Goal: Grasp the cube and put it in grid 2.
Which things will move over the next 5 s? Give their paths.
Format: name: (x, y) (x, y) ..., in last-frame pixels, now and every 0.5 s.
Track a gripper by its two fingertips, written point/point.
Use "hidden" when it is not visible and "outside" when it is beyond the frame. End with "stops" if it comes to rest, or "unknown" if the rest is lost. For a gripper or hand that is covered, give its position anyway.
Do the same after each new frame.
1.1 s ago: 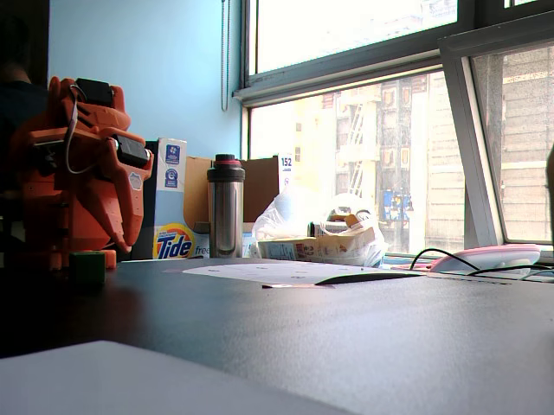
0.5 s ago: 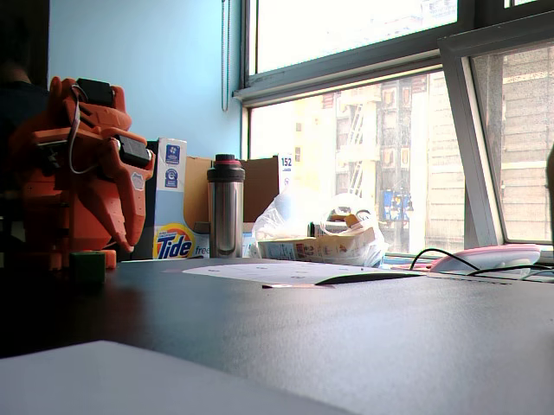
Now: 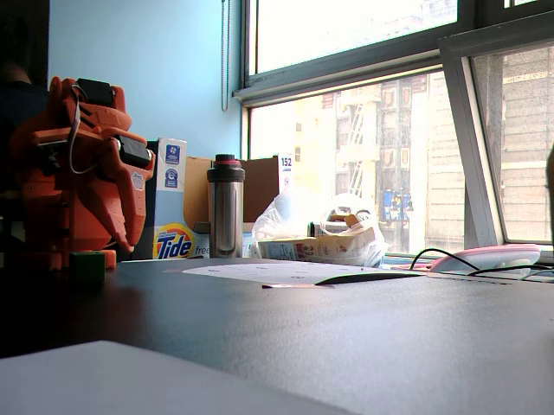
green cube: (87, 268) (87, 268) (87, 268) (87, 268) (87, 268) (87, 268) (87, 268) (123, 241) (213, 175) (292, 186) (324, 229)
orange robot gripper: (129, 252)/(133, 247) (129, 252)/(133, 247) (129, 252)/(133, 247) (117, 239)/(145, 220) (85, 231)/(107, 218) (70, 252)/(86, 245) (75, 273)/(91, 271) (116, 251)/(134, 253) (200, 187)/(227, 185) (278, 199)/(308, 195) (311, 242)/(340, 239)

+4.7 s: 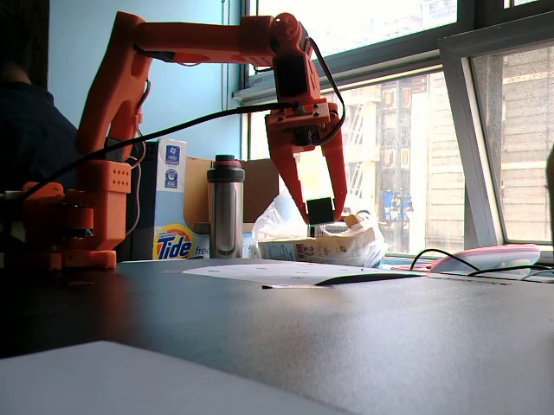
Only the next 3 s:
green cube: (320, 211) (326, 241) (336, 260) (344, 265) stops
orange robot gripper: (308, 224)/(337, 220) (313, 254)/(342, 251) (323, 272)/(352, 269) (321, 256)/(368, 250) (244, 182)/(297, 164) (141, 166)/(184, 144) (98, 234)/(132, 220)

